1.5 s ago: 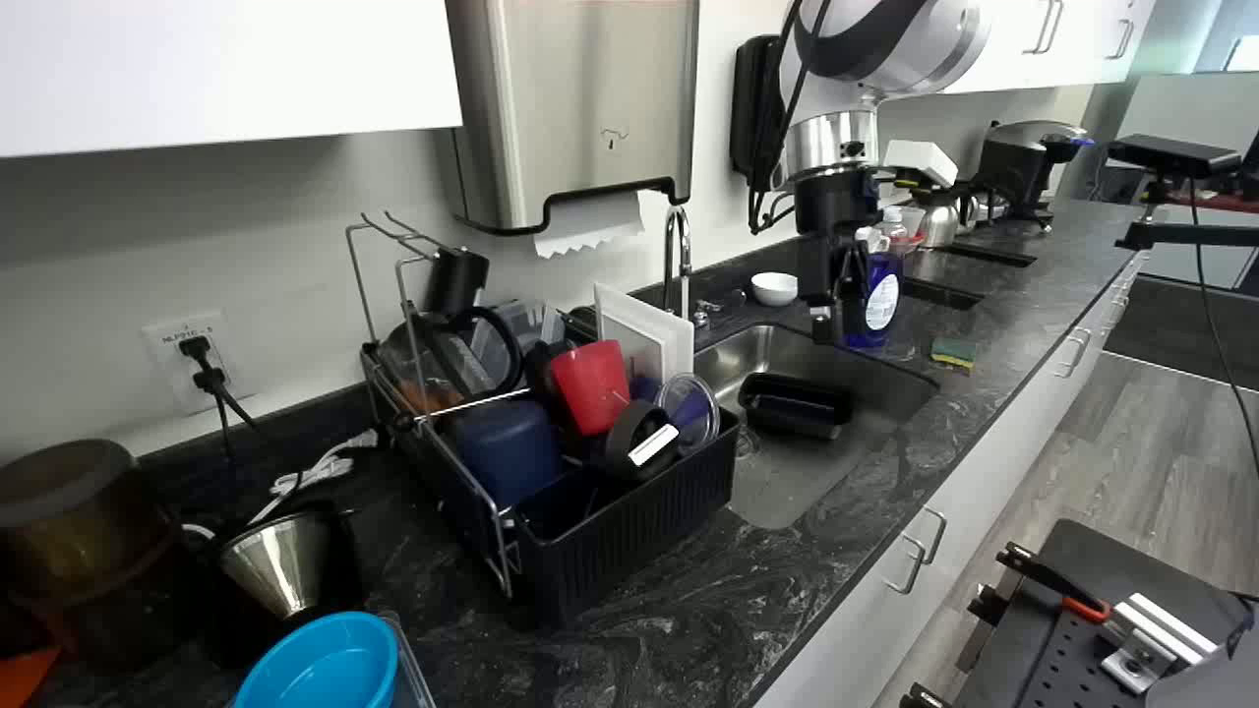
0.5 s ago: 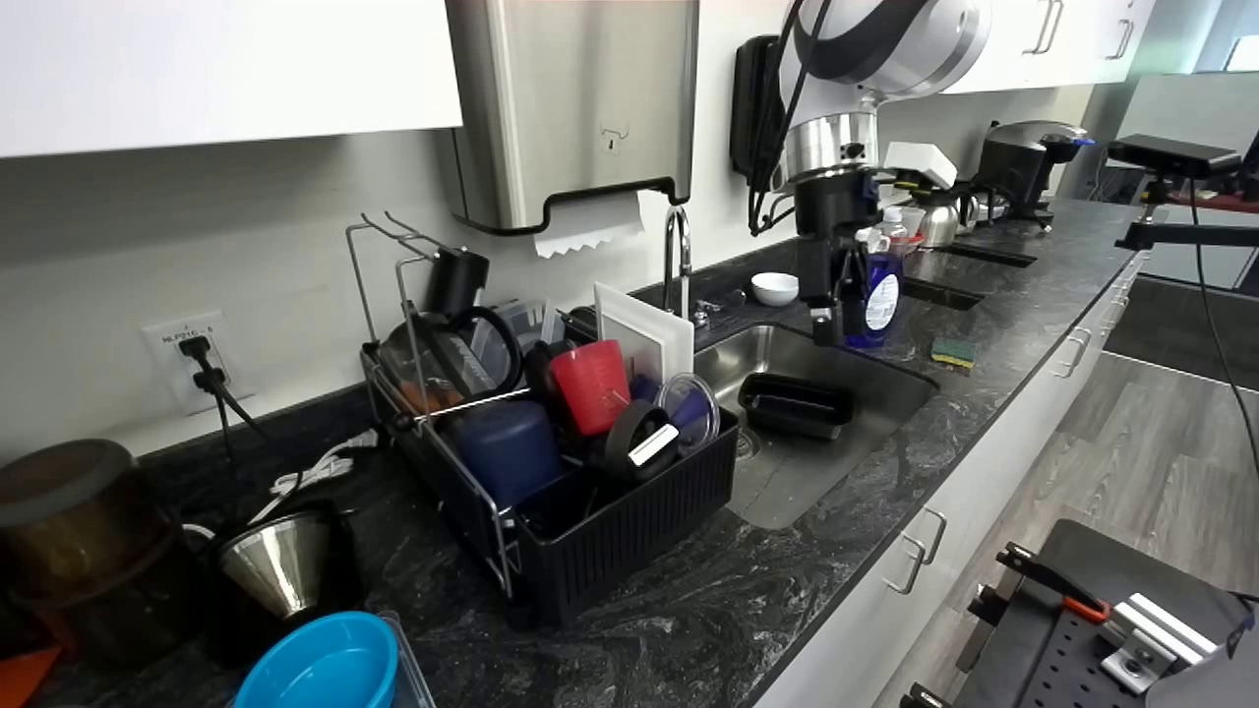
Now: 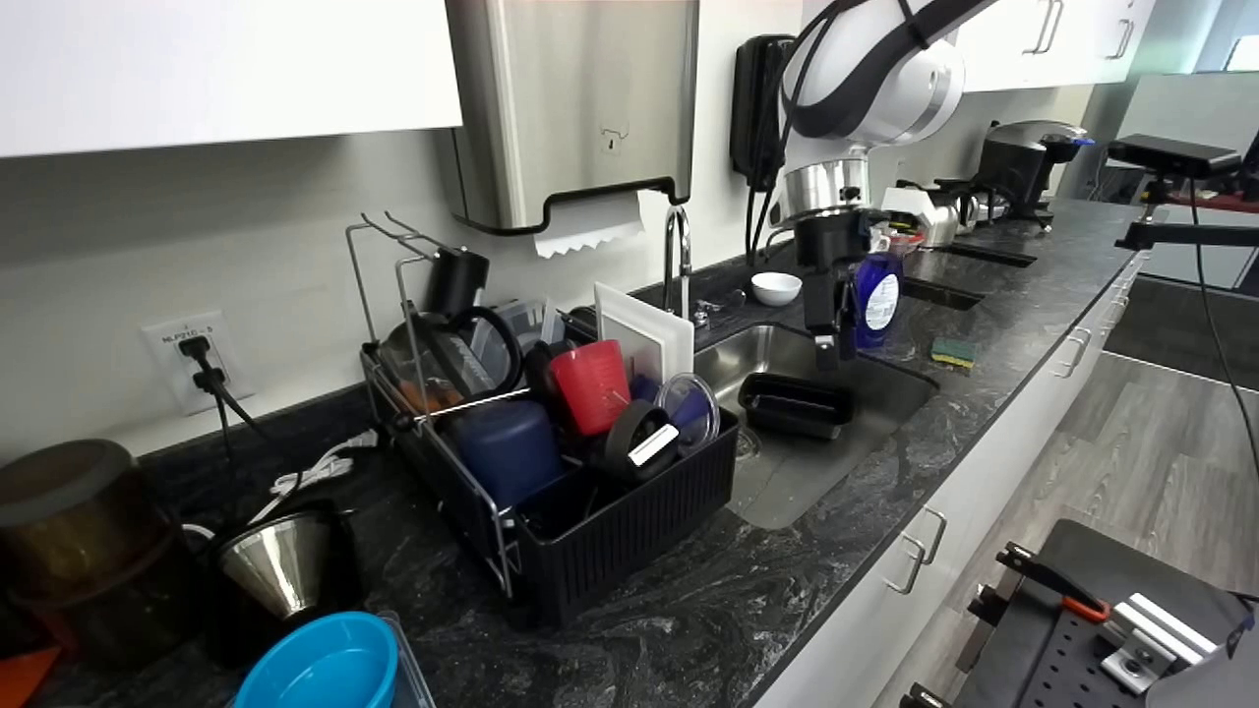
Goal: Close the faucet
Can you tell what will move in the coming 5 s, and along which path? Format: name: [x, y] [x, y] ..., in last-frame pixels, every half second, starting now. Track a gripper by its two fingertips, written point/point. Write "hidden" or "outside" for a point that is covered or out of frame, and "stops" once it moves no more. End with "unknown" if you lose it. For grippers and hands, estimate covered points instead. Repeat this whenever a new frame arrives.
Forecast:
gripper: [846, 359]/[831, 370] [830, 346]/[828, 358] [815, 331]/[815, 346] [792, 322]/[787, 339] [787, 326]/[784, 344] [781, 329]/[786, 350] [774, 315]/[777, 337] [756, 308]/[757, 331] [753, 300]/[751, 322] stops

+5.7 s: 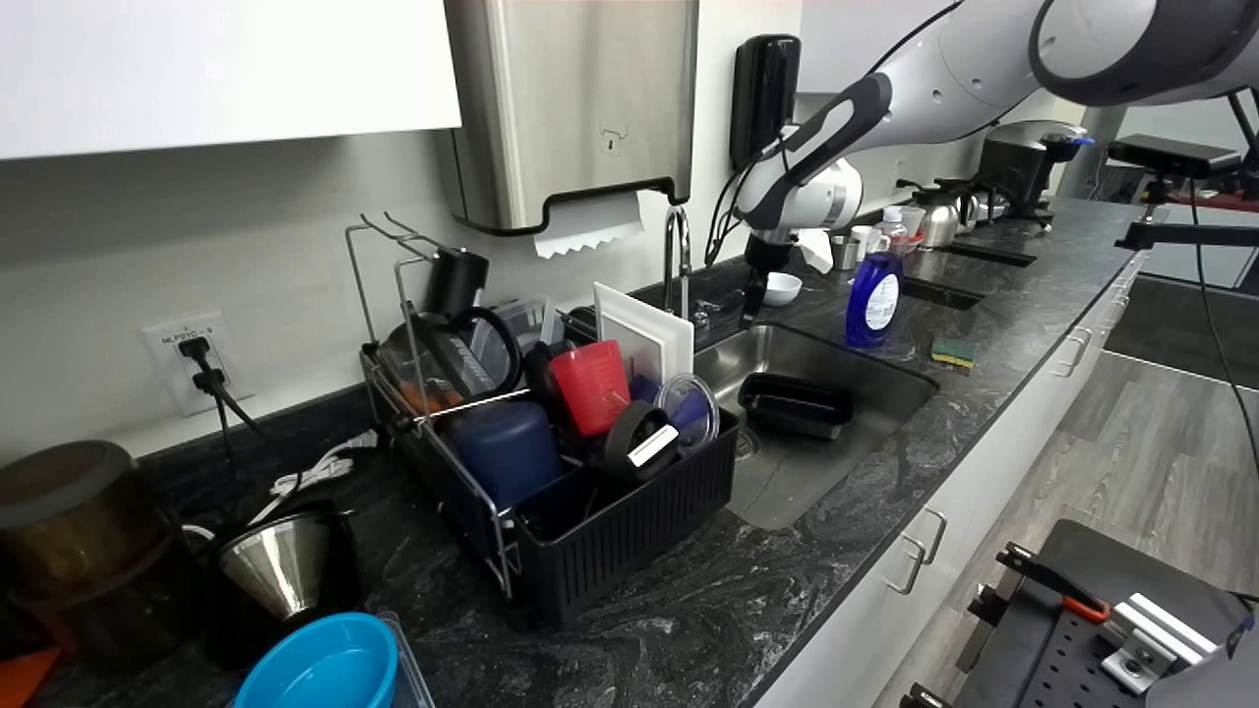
gripper: [747, 305]/[745, 328] [744, 307]/[743, 331] [747, 304]/[747, 328] [743, 298]/[742, 323] [741, 296]/[740, 321] [740, 293]/[738, 319] [737, 291]/[735, 317] [737, 291]/[734, 316] [737, 290]/[734, 316] [757, 283]/[753, 310] [800, 296]/[797, 322]

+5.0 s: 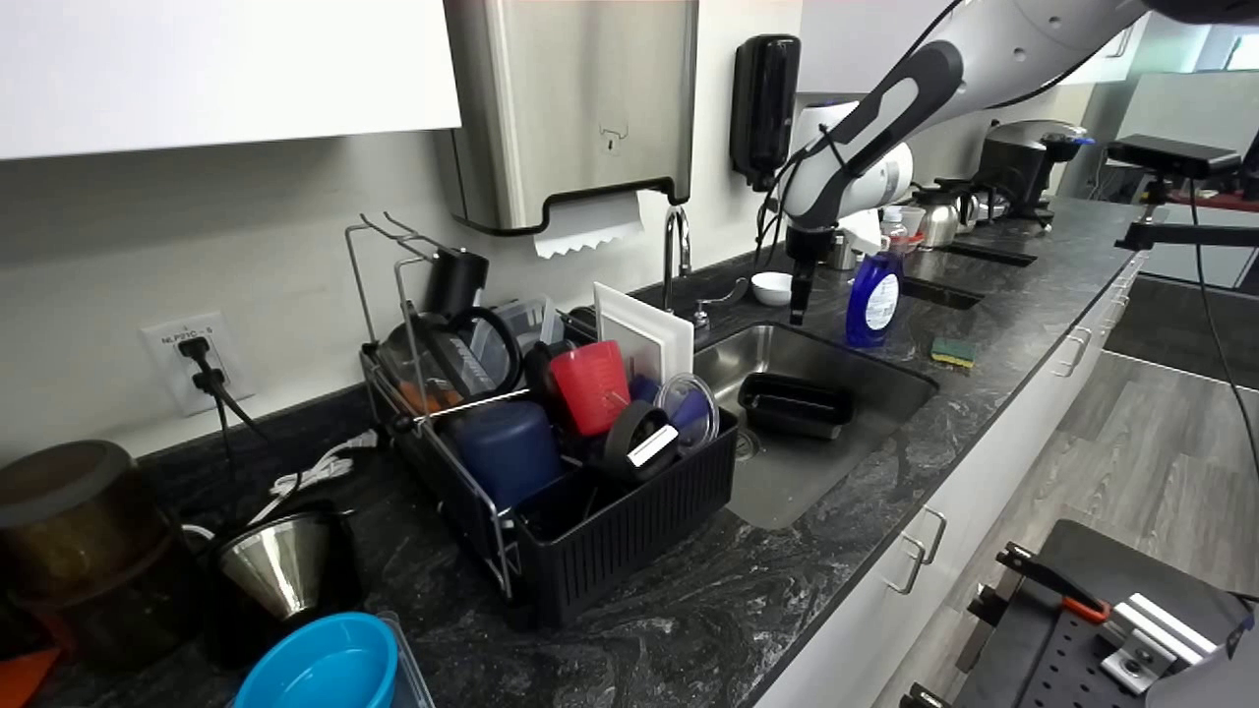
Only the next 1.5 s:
gripper: [800, 296]/[797, 322] [832, 289]/[816, 318] [851, 288]/[820, 320] [858, 282]/[817, 306]

